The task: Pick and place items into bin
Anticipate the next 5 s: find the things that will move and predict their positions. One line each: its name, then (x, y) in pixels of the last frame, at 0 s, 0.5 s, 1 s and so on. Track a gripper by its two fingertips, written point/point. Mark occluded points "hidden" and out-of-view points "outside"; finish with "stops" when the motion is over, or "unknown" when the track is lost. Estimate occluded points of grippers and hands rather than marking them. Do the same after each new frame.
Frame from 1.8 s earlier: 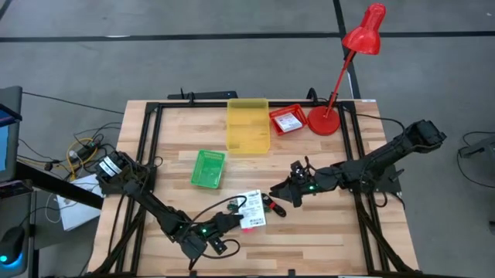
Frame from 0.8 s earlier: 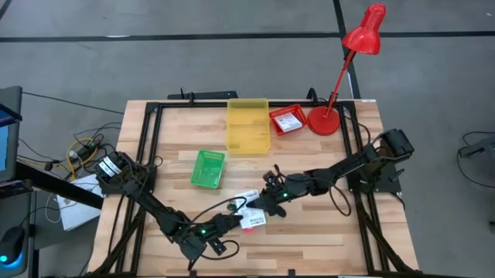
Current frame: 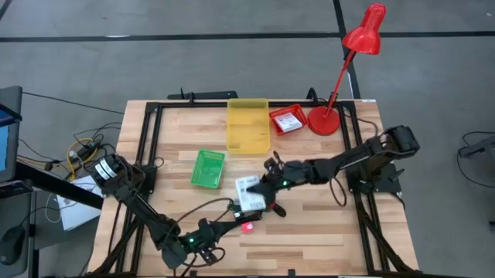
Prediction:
white printed box: (250, 194) (285, 133) (292, 115) (289, 115) (287, 114) (288, 117) stops
robot's left gripper: (233, 223)/(234, 225) (231, 225)/(233, 229) (233, 231)/(235, 237) (234, 235)/(235, 242) (236, 232)/(237, 239) (236, 232)/(237, 239) (236, 232)/(237, 239) (234, 229)/(236, 236) (210, 183)/(214, 189) (220, 174)/(221, 180) (229, 179)/(229, 185)
robot's right gripper: (246, 189)/(247, 188) (281, 135)/(282, 134) (293, 116)/(294, 115) (292, 114)/(292, 112) (290, 113)/(290, 111) (290, 117)/(291, 111) (288, 119)/(290, 110) (287, 119)/(291, 110) (300, 134)/(305, 122) (309, 161)/(311, 149) (301, 177)/(302, 168)

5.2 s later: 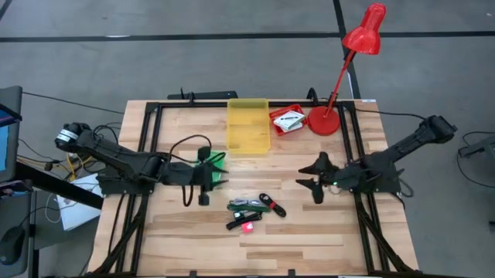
black cable with red strap: (272, 205) (272, 205) (272, 205) (272, 206) (272, 206) (271, 207) (271, 207) (274, 193) (259, 158) (258, 130) (258, 130)
robot's right gripper: (296, 180)/(298, 171) (285, 195)/(288, 186) (274, 205)/(278, 195) (272, 209)/(275, 198) (273, 214)/(277, 201) (275, 214)/(280, 202) (276, 212)/(280, 201) (280, 197)/(281, 195) (267, 160)/(268, 158) (264, 128)/(265, 126) (258, 123)/(260, 117)

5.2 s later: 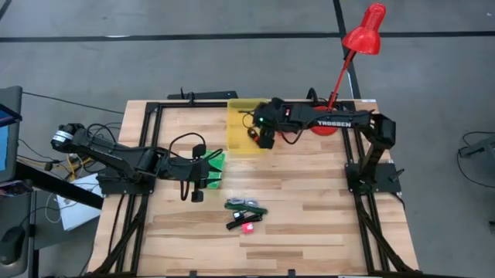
black bundled cable: (244, 221) (244, 221) (244, 221) (244, 221) (244, 221) (244, 221) (244, 221) (243, 215) (245, 177) (247, 120) (258, 121)
robot's right gripper: (262, 128)/(265, 120) (262, 178)/(260, 167) (260, 208)/(258, 197) (259, 217)/(256, 207) (257, 219)/(254, 208) (257, 224)/(254, 214) (257, 226)/(255, 216) (255, 218)/(255, 217) (259, 176)/(259, 176) (260, 123)/(260, 123) (260, 119)/(260, 117)

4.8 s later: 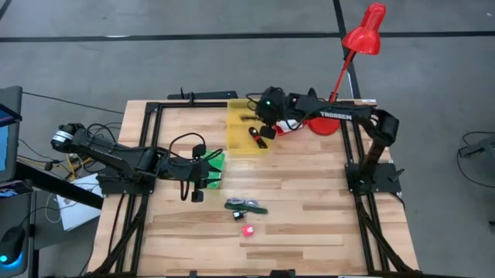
grey bundled cable: (244, 202) (244, 202) (244, 202) (244, 202) (244, 202) (243, 202) (243, 194) (246, 158) (253, 132) (255, 126) (254, 127)
robot's right gripper: (260, 117)/(261, 115) (257, 130)/(258, 126) (254, 172)/(253, 166) (250, 187)/(249, 179) (249, 196)/(247, 188) (248, 203)/(246, 195) (248, 202)/(248, 197) (247, 169)/(247, 166) (253, 124)/(254, 121) (251, 126)/(252, 122) (252, 175)/(251, 171)

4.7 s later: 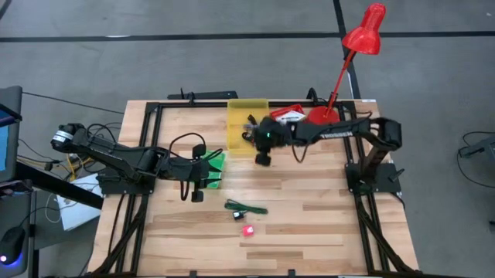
robot's right gripper: (252, 144)/(252, 141) (251, 191)/(251, 187) (252, 205)/(251, 202) (251, 211)/(250, 204) (252, 215)/(251, 207) (252, 214)/(251, 208) (253, 215)/(252, 209) (253, 215)/(252, 209) (252, 215)/(252, 208) (253, 217)/(253, 209) (258, 218)/(258, 211)

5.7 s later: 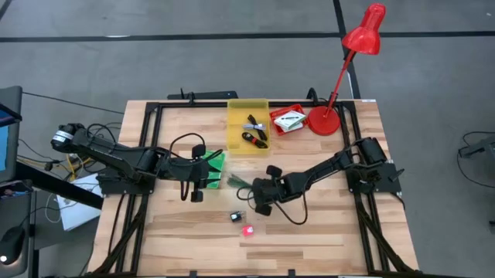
green bundled cable: (247, 187) (245, 176) (243, 160) (247, 133) hidden (264, 129) stops
robot's left gripper: (221, 173)/(221, 178) (221, 173)/(221, 178) (221, 173)/(221, 178) (221, 173)/(221, 178) (221, 173)/(221, 178) (221, 173)/(221, 178) (221, 173)/(221, 178) (221, 173)/(221, 178) (224, 171)/(224, 176) (225, 172)/(225, 178) (230, 177)/(230, 182)
robot's right gripper: (258, 191)/(258, 190) (255, 182)/(256, 181) (254, 169)/(255, 168) (256, 138)/(257, 136) (260, 121)/(263, 117) (259, 132)/(261, 126) (288, 148)/(290, 142) (273, 176)/(275, 170) (272, 197)/(275, 192) (269, 218)/(270, 211) (281, 201)/(283, 194)

